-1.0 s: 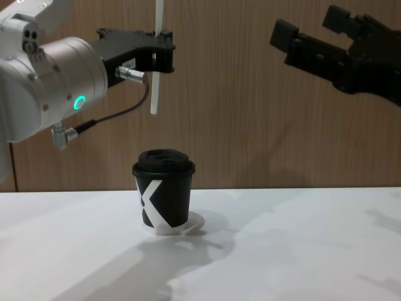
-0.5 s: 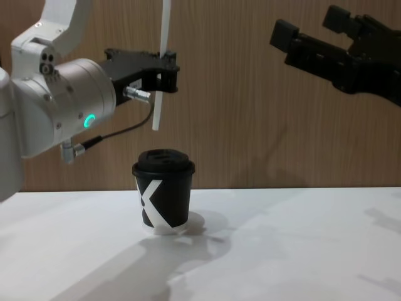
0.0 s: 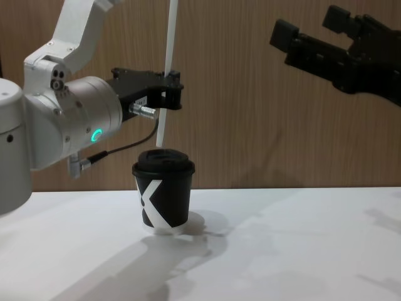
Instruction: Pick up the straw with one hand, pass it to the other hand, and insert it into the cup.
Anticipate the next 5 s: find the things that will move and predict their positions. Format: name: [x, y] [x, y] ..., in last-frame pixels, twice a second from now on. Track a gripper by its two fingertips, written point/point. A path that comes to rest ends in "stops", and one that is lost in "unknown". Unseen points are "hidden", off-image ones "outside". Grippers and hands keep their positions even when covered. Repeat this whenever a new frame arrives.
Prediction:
white straw: [169, 63] [172, 69] [176, 72] [179, 75] [182, 78] [181, 85] [180, 92] [179, 95] [178, 97] [176, 100] [175, 115]
left gripper: [167, 75]/[175, 76] [171, 83]/[179, 84] [174, 87]/[181, 88] [177, 91]/[184, 92] [179, 95]/[187, 96] [179, 98]/[187, 99] [179, 103]/[187, 104] [178, 106]/[186, 106] [177, 108]/[184, 109] [175, 111]/[183, 112] [172, 115]/[184, 117]

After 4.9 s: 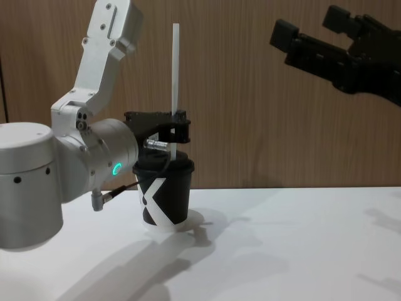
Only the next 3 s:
white straw: [175, 105] [174, 154] stops
left gripper: [174, 115]/[181, 116] [168, 116]/[194, 119] [158, 114]/[204, 121] stops

